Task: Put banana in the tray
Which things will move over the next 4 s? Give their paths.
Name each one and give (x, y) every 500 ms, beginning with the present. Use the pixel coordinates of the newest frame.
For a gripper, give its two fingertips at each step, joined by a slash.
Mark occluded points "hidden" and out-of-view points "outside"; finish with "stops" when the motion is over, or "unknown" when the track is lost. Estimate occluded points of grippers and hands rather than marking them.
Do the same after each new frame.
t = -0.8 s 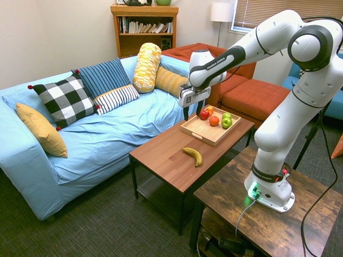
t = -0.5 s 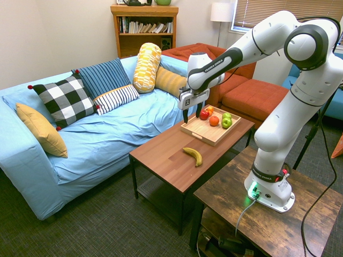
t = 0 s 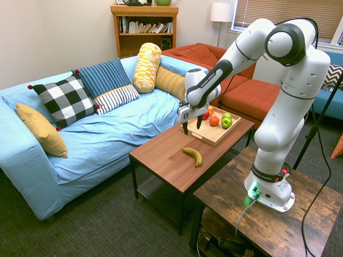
yellow banana: (195, 155) (195, 155) (195, 155) (195, 155) (192, 155) (192, 138) (196, 130) (201, 129) (206, 128)
robot gripper: (186, 134)/(198, 128) (192, 154)/(204, 148) (192, 160)/(205, 155) (194, 160)/(204, 156) (192, 156)/(198, 154) (192, 139)/(196, 136) (196, 131)/(200, 129) (201, 130)/(205, 128) (206, 129)/(210, 127)

